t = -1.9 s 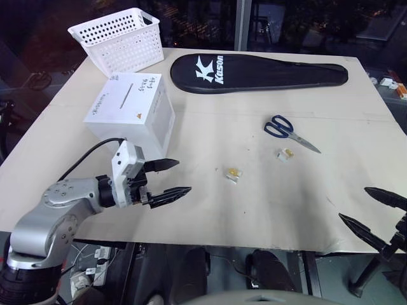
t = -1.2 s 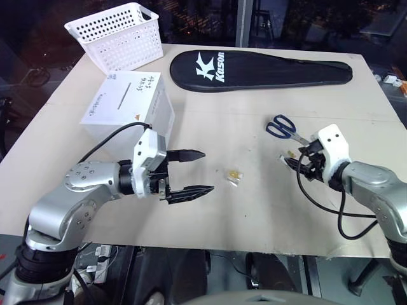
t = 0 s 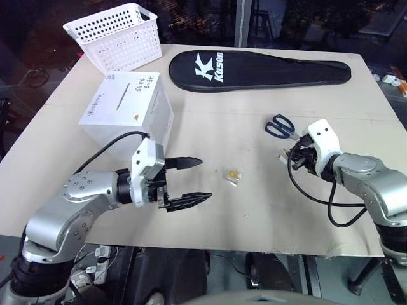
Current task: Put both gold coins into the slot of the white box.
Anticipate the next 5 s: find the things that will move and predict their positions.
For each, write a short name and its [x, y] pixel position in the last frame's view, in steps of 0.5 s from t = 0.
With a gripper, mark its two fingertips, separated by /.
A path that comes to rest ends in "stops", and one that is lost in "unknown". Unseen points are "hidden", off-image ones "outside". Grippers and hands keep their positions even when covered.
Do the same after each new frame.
gold coin: [289, 153] [289, 153] [289, 152] [266, 139] [250, 130] [247, 131] [244, 132] [240, 135] [203, 99] [119, 62] [116, 83]
left gripper: [203, 162]/[212, 194] [203, 161]/[212, 193] [203, 161]/[214, 192] [221, 137]/[226, 151] [234, 127]/[236, 131] [236, 130]/[238, 133] [237, 132]/[239, 134] [235, 136]/[237, 138] [200, 102]/[201, 103] [117, 62]/[118, 61] [117, 86]/[118, 86]
right gripper: [291, 151]/[286, 155] [290, 151]/[286, 154] [289, 151]/[287, 154] [267, 138]/[265, 140] [252, 129]/[249, 131] [249, 130]/[246, 132] [245, 130]/[243, 133] [243, 132]/[240, 138] [261, 112]/[248, 146] [261, 84]/[249, 122] [259, 92]/[247, 132]

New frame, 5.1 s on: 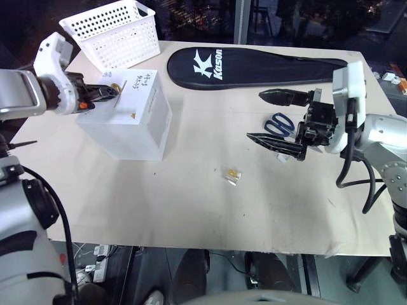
gold coin: [233, 173] [233, 173] [230, 172] [230, 172] [230, 171] [230, 171] [229, 171] [232, 160] [223, 153] [220, 154] [218, 156]
left gripper: [117, 93]/[118, 92] [127, 97]/[129, 98] [171, 109]/[180, 120] [183, 154]/[192, 187] [179, 159]/[188, 194] [179, 159]/[189, 193] [180, 159]/[189, 193] [184, 156]/[194, 186] [201, 150]/[205, 165] [214, 149]/[217, 159] [216, 150]/[218, 159]
right gripper: [258, 95]/[246, 134] [257, 101]/[245, 139] [251, 132]/[239, 162] [239, 158]/[227, 178] [234, 164]/[226, 175] [232, 167]/[227, 173] [230, 169]/[228, 172] [234, 159]/[232, 161] [227, 150]/[225, 152] [224, 151]/[222, 154] [222, 152]/[220, 155]

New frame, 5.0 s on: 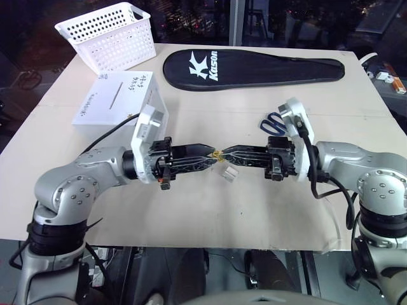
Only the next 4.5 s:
gold coin: [218, 156] [218, 153] [218, 149] [186, 130] [148, 111] [110, 93] hidden hidden hidden hidden
left gripper: [216, 150]/[218, 159] [215, 154]/[218, 157] [215, 151]/[218, 153] [184, 133]/[186, 135] [148, 115]/[150, 116] [111, 97]/[113, 97] [117, 94]/[119, 95] [138, 85]/[140, 87] [178, 87]/[184, 96] [193, 140]/[208, 164]
right gripper: [223, 152]/[220, 155] [220, 149]/[218, 151] [223, 146]/[216, 163] [237, 129]/[227, 157] [251, 111]/[240, 146] [266, 93]/[252, 135] [268, 88]/[254, 131] [272, 85]/[256, 129] [290, 103]/[272, 142] [326, 152]/[305, 179]

